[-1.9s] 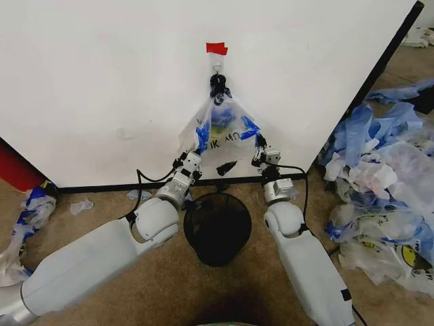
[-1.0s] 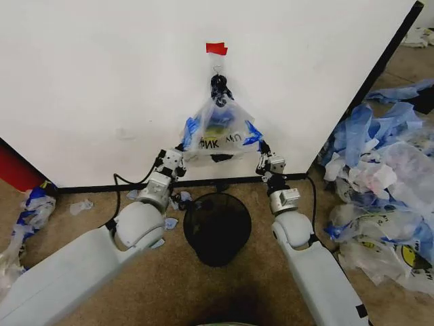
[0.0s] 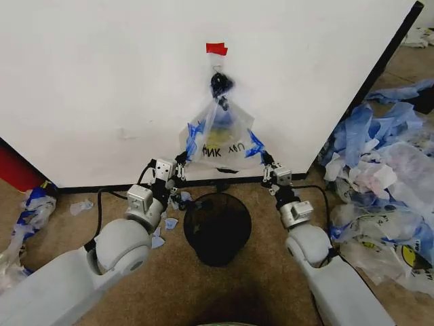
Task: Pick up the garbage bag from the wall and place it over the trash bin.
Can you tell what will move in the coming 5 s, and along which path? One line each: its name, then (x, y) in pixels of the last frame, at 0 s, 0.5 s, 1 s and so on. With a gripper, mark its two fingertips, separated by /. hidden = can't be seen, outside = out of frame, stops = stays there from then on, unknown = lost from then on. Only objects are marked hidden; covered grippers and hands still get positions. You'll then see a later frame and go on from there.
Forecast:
translucent plastic bag with blue handles: (223, 141) (228, 145) (230, 149) (231, 158) (235, 158) (239, 157) (241, 156) (241, 156) (239, 156) (238, 159) (237, 172)
robot's left gripper: (186, 153)/(186, 153) (190, 162)/(190, 162) (190, 168)/(190, 168) (189, 178)/(189, 178) (187, 168)/(187, 168) (192, 152)/(192, 152) (180, 160)/(180, 160) (167, 169)/(168, 169) (191, 153)/(191, 153) (189, 140)/(189, 140) (191, 147)/(191, 147)
robot's right gripper: (265, 152)/(265, 152) (276, 155)/(276, 155) (281, 161)/(280, 161) (279, 169)/(279, 169) (282, 165)/(282, 165) (300, 153)/(300, 153) (308, 143)/(308, 143) (294, 152)/(294, 153) (293, 149)/(293, 149) (296, 148)/(296, 148) (292, 154)/(292, 154)

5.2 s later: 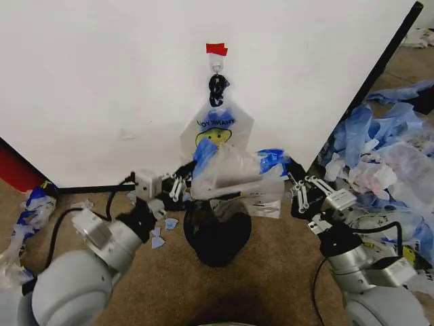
translucent plastic bag with blue handles: (237, 179) (232, 188) (223, 200) (217, 212) (220, 223) (222, 228) (223, 231) (224, 233) (222, 235) (224, 240) (224, 246)
robot's left gripper: (194, 162)/(194, 162) (190, 179)/(191, 179) (185, 189)/(185, 189) (180, 209)/(180, 209) (179, 225)/(179, 225) (182, 234)/(182, 234) (184, 228)/(184, 228) (185, 235)/(185, 235) (181, 241)/(181, 241) (185, 247)/(186, 247) (185, 252)/(185, 252)
robot's right gripper: (288, 159)/(288, 159) (280, 167)/(279, 167) (263, 177)/(263, 177) (252, 203)/(252, 204) (264, 219)/(264, 219) (266, 237)/(266, 238) (269, 238)/(269, 238) (273, 241)/(273, 241) (276, 248)/(276, 248) (274, 258)/(274, 258) (272, 259)/(272, 260)

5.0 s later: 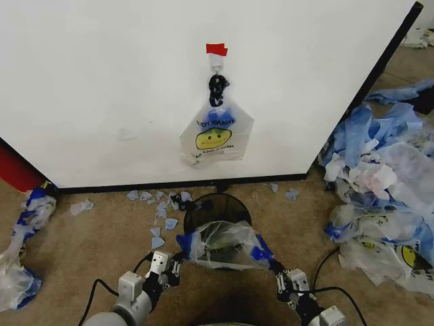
robot's left gripper: (185, 252)/(185, 252) (189, 257)/(189, 257) (191, 250)/(191, 250) (196, 248)/(196, 248) (194, 249)/(194, 249) (187, 246)/(187, 246) (187, 245)/(187, 245) (187, 244)/(187, 244) (185, 243)/(191, 245) (174, 250)/(194, 256) (166, 254)/(192, 262)
robot's right gripper: (272, 259)/(272, 260) (270, 256)/(269, 256) (262, 243)/(262, 243) (265, 243)/(265, 243) (261, 246)/(261, 246) (260, 246)/(260, 246) (262, 241)/(262, 241) (263, 237)/(263, 237) (267, 236)/(262, 237) (275, 237)/(257, 242) (281, 242)/(255, 249)

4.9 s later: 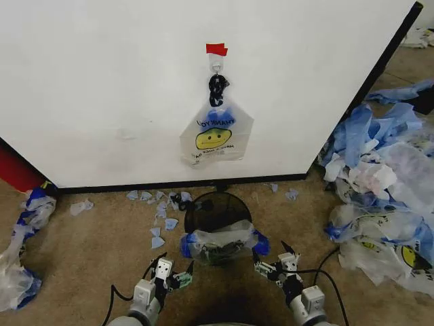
translucent plastic bag with blue handles: (223, 242) (223, 242) (222, 243) (221, 243) (222, 243) (222, 243) (221, 241) (219, 240) (226, 246) (235, 241) (227, 226)
robot's left gripper: (167, 254)/(192, 262) (159, 248)/(184, 256) (133, 225)/(161, 230) (149, 194)/(177, 201) (177, 174)/(198, 188) (208, 183)/(224, 199) (212, 187)/(226, 204) (207, 191)/(219, 204) (214, 200)/(218, 204) (211, 199)/(211, 200) (192, 193)/(193, 193)
robot's right gripper: (281, 242)/(255, 249) (285, 239)/(258, 246) (290, 233)/(262, 241) (298, 219)/(268, 227) (299, 203)/(270, 209) (302, 201)/(274, 204) (302, 203)/(275, 206) (301, 205)/(273, 207) (298, 203)/(270, 205) (296, 203)/(269, 205) (294, 201)/(267, 203)

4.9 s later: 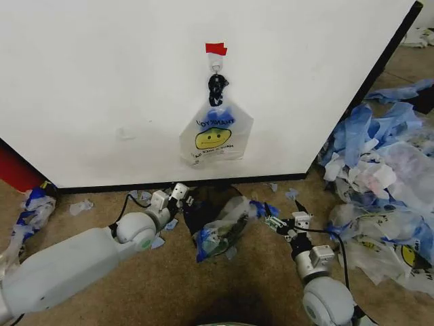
translucent plastic bag with blue handles: (227, 228) (227, 220) (228, 215) (236, 219) (238, 218) (236, 217) (234, 218) stops
robot's left gripper: (194, 192)/(195, 193) (183, 199)/(184, 199) (189, 201)/(190, 201) (198, 208)/(198, 208) (194, 201)/(195, 201) (192, 202)/(193, 202) (190, 201)/(195, 200) (186, 193)/(204, 192) (210, 192)/(235, 203) (222, 200)/(247, 215) (228, 206)/(253, 221)

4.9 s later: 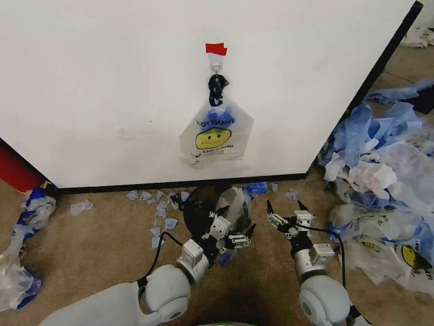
robot's left gripper: (230, 207)/(254, 224) (228, 203)/(244, 213) (234, 209)/(237, 211) (232, 207)/(232, 207) (231, 206)/(231, 206) (230, 206)/(231, 206) (230, 206)/(231, 206) (232, 208)/(232, 208) (232, 207)/(232, 207) (220, 197)/(220, 197) (212, 193)/(213, 193)
robot's right gripper: (297, 201)/(270, 201) (297, 200)/(270, 200) (297, 201)/(270, 199) (279, 216)/(255, 210) (264, 216)/(241, 210) (262, 221)/(241, 213) (251, 219)/(232, 211) (247, 217)/(241, 214) (247, 216)/(247, 216) stops

